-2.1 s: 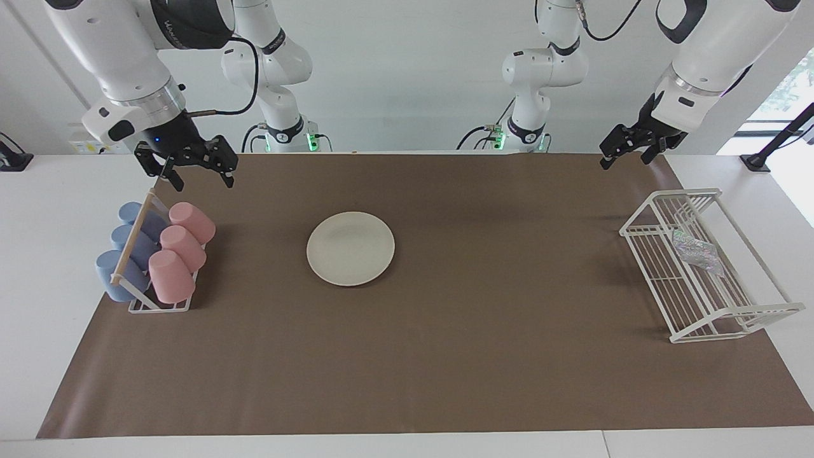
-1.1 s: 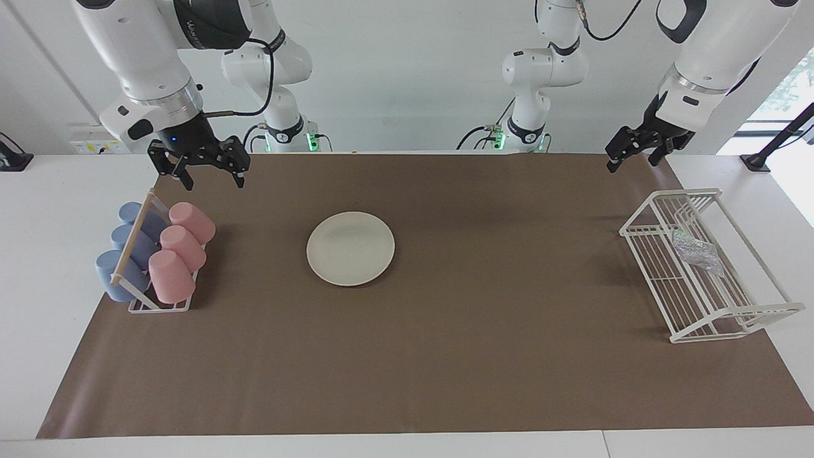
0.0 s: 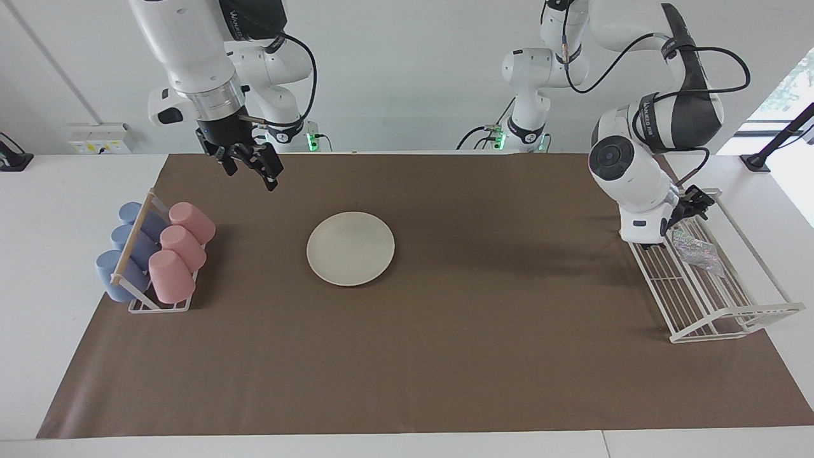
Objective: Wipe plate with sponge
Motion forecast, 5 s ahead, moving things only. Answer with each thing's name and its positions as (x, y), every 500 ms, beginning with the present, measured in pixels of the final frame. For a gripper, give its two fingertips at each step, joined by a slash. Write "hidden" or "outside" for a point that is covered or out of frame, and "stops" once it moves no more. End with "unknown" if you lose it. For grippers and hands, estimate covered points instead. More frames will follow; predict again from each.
silver mesh sponge: (696, 251) (696, 251) (698, 253) (707, 256) (704, 247) (662, 228) (603, 212) (551, 197) (501, 180) (463, 172) (447, 167)
robot's left gripper: (665, 244)/(703, 217) (671, 264)/(707, 236) (682, 262)/(704, 246) (693, 258)/(695, 256) (703, 243)/(706, 242) (653, 223)/(655, 222) (613, 212)/(614, 212) (562, 195)/(563, 195) (510, 178)/(510, 179) (474, 170)/(474, 171) (459, 165)/(459, 166)
robot's right gripper: (236, 174)/(274, 188) (276, 166)/(304, 189) (307, 167)/(330, 191) (337, 166)/(358, 192) (336, 166)/(358, 192) (336, 166)/(358, 192) (338, 165)/(360, 191) (344, 163)/(364, 190) (372, 154)/(389, 181) (413, 147)/(425, 174) (431, 148)/(443, 174)

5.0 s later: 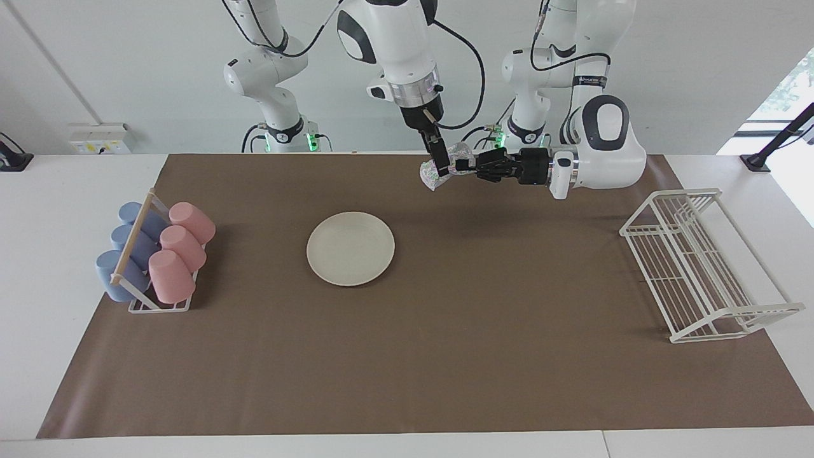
silver mesh sponge: (446, 167) (447, 166) (447, 165) (445, 166) (429, 180) (391, 215) (373, 236) (354, 248) (331, 252) (354, 249) (340, 254)
round cream plate: (351, 248) (351, 248) (351, 248) (351, 248) (351, 248) (351, 248) (351, 248) (349, 247) (336, 242) stops
robot's left gripper: (458, 165)/(458, 166) (458, 165)/(458, 166) (458, 164)/(458, 165) (456, 162)/(456, 165) (460, 154)/(459, 171) (461, 155)/(462, 174) (466, 172)/(475, 188) (486, 183)/(499, 198) (488, 185)/(502, 200) (496, 189)/(512, 203) (498, 192)/(514, 206)
robot's right gripper: (432, 149)/(444, 175) (437, 151)/(449, 177) (442, 163)/(447, 174) (443, 168)/(445, 171) (429, 183)/(431, 187) (381, 224)/(384, 228) (369, 238)/(371, 242) (348, 247)/(350, 250) (325, 254)/(327, 257) (359, 248)/(361, 250) (325, 261)/(327, 263)

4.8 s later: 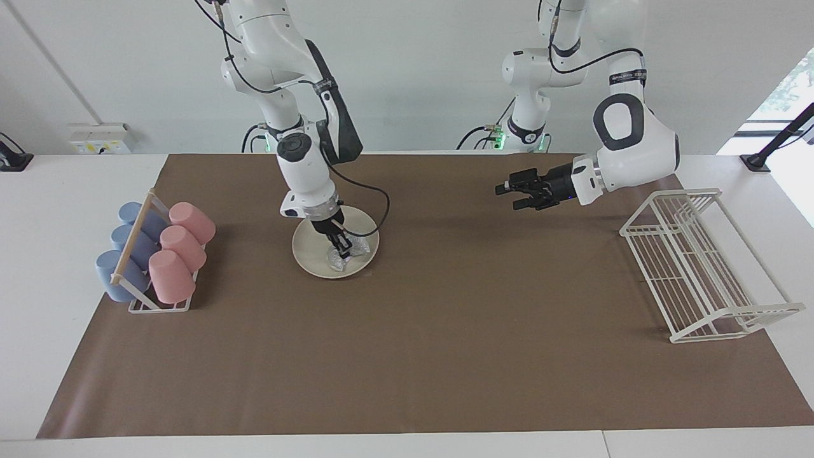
silver mesh sponge: (347, 252) (328, 257) (362, 245) (370, 235) (392, 183) (404, 150) (418, 149) stops
robot's left gripper: (497, 192)/(513, 206) (498, 192)/(514, 206) (499, 192)/(515, 207) (499, 192)/(515, 207) (497, 192)/(512, 207) (485, 166)/(490, 186) (472, 142)/(477, 162) (445, 134)/(452, 155) (436, 136)/(442, 154) (433, 142)/(434, 143) (433, 142)/(433, 143)
robot's right gripper: (342, 255)/(344, 258) (325, 261)/(327, 263) (361, 247)/(363, 249) (363, 240)/(366, 244) (387, 188)/(389, 192) (400, 151)/(402, 155) (413, 151)/(415, 155) stops

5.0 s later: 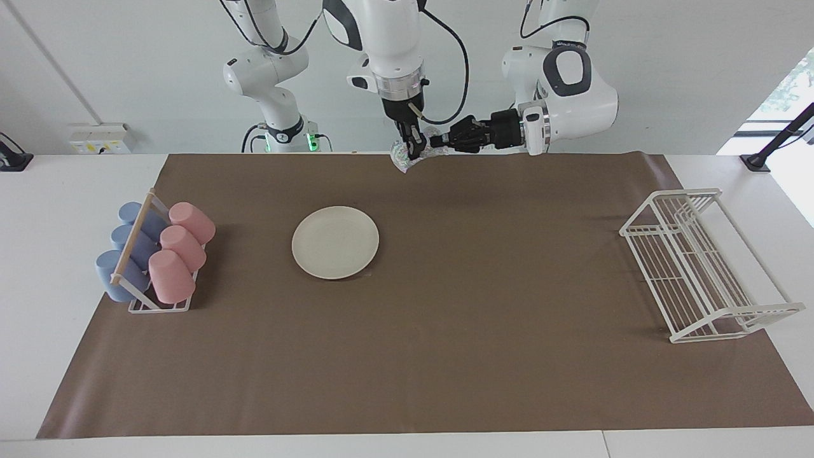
silver mesh sponge: (417, 150) (427, 159) (448, 180) (483, 192) (524, 195) (576, 188) (637, 184) (689, 205) (703, 243) (700, 252) (696, 251)
robot's left gripper: (433, 142)/(433, 143) (439, 152)/(440, 153) (457, 172)/(458, 173) (486, 188)/(488, 188) (522, 188)/(524, 188) (570, 176)/(572, 176) (626, 177)/(628, 176) (678, 200)/(680, 199) (692, 246)/(694, 245) (684, 249)/(685, 248) (677, 252)/(689, 244)
robot's right gripper: (411, 150)/(415, 158) (374, 143)/(399, 166) (268, 169)/(306, 181) (225, 180)/(268, 183) (201, 190)/(244, 188) (184, 187)/(228, 187) stops

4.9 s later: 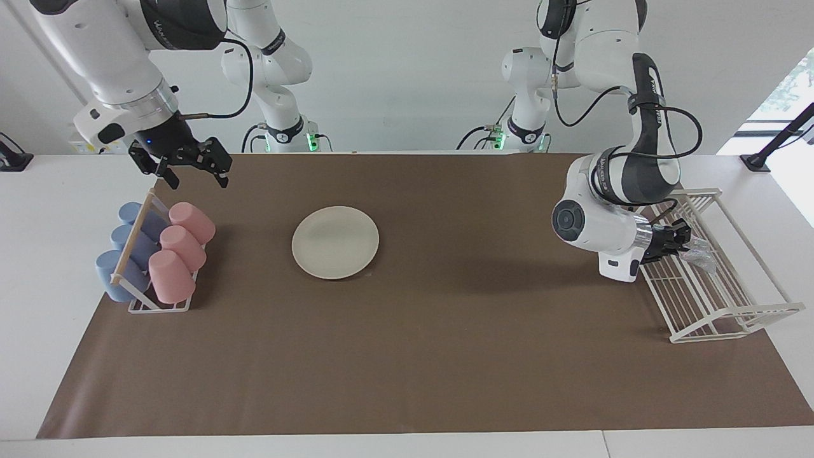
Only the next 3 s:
robot's left gripper: (680, 250)/(686, 246) (663, 259)/(698, 236) (659, 255)/(696, 230) (649, 213)/(689, 189) (632, 156)/(671, 143) (608, 158)/(646, 151) (611, 161)/(649, 154)

